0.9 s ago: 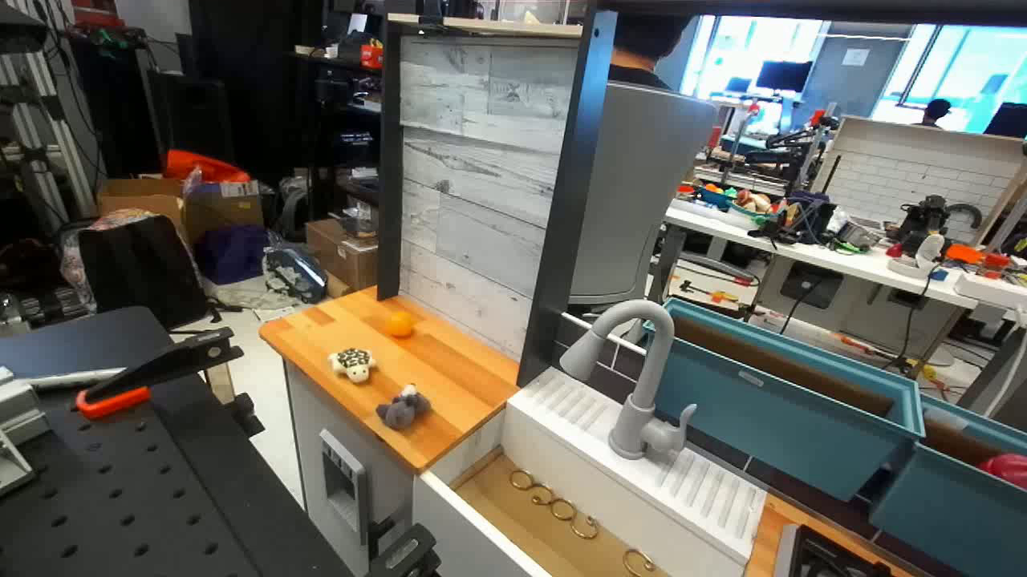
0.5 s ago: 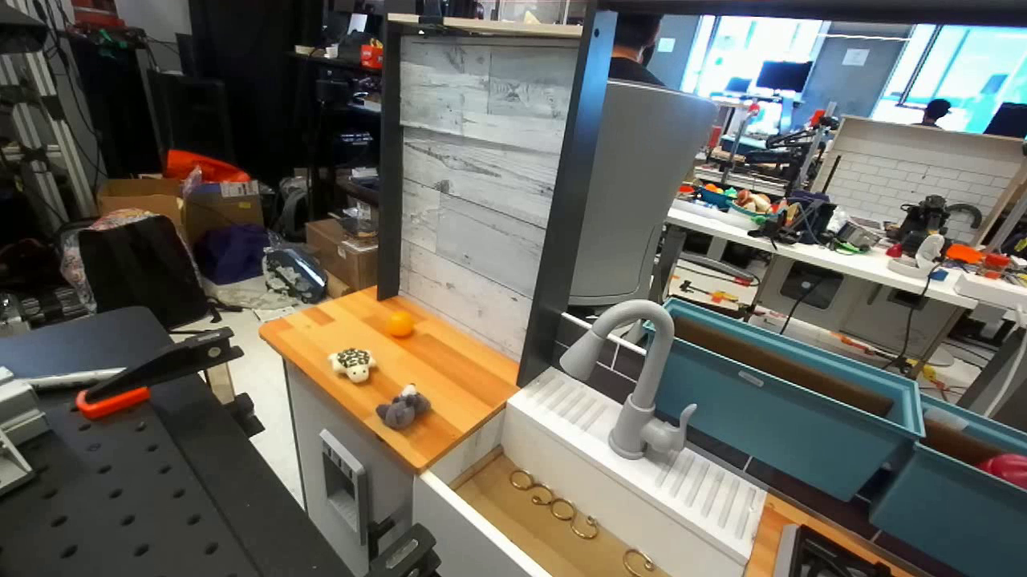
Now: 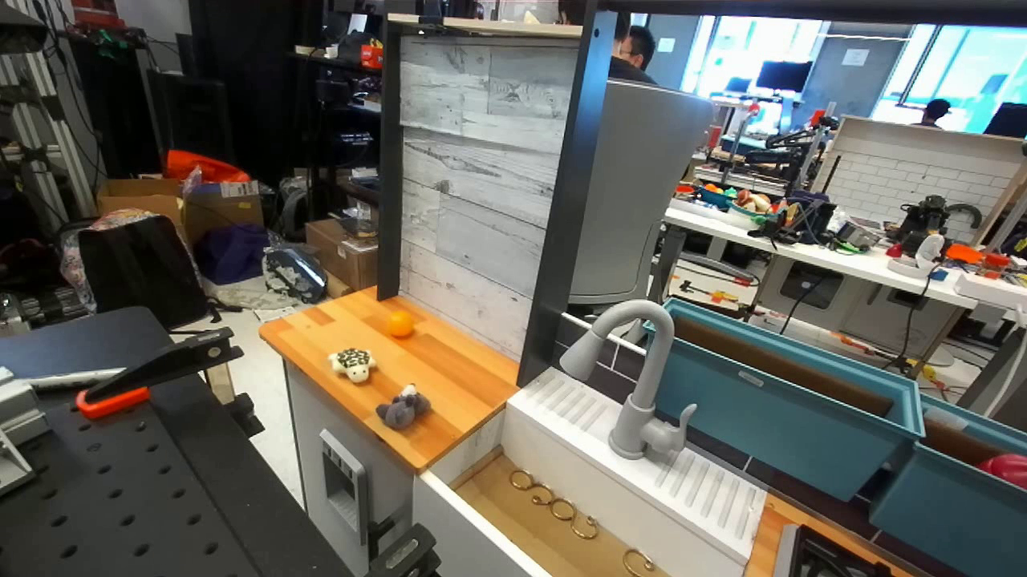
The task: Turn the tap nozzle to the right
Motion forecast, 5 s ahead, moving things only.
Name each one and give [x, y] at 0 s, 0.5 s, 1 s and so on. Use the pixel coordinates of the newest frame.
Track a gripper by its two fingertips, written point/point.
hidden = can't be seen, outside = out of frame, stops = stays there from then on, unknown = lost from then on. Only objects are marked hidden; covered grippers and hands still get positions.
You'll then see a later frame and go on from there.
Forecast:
grey toy tap: [629, 372] [629, 372] [629, 372] [629, 372] [629, 372] [629, 372] [629, 372] [629, 372] [632, 376] [636, 379] [645, 385]
black robot gripper: outside outside [417, 178]/[507, 192] [469, 272]/[535, 301] [517, 311]/[568, 351] [533, 322]/[582, 364] [550, 334]/[595, 376] [566, 346]/[609, 389] [580, 365]/[625, 413] [596, 383]/[643, 436] [622, 399]/[676, 458]

